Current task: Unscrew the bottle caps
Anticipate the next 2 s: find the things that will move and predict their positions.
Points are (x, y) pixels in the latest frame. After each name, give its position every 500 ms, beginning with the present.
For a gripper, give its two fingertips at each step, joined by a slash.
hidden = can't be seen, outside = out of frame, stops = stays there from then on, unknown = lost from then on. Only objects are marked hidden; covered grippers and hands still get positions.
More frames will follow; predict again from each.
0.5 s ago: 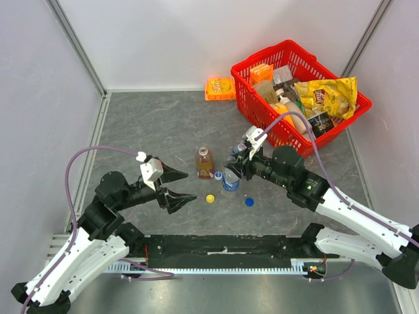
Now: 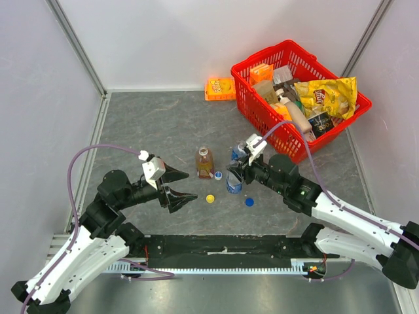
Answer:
robot's left gripper: (190, 175)/(197, 194) (190, 175)/(197, 194) (190, 176)/(197, 194) (188, 172)/(199, 188) (165, 162)/(183, 165)
robot's right gripper: (228, 165)/(233, 161) (230, 167)/(236, 161) (224, 173)/(238, 157) (225, 168)/(240, 150) (238, 153)/(258, 141)

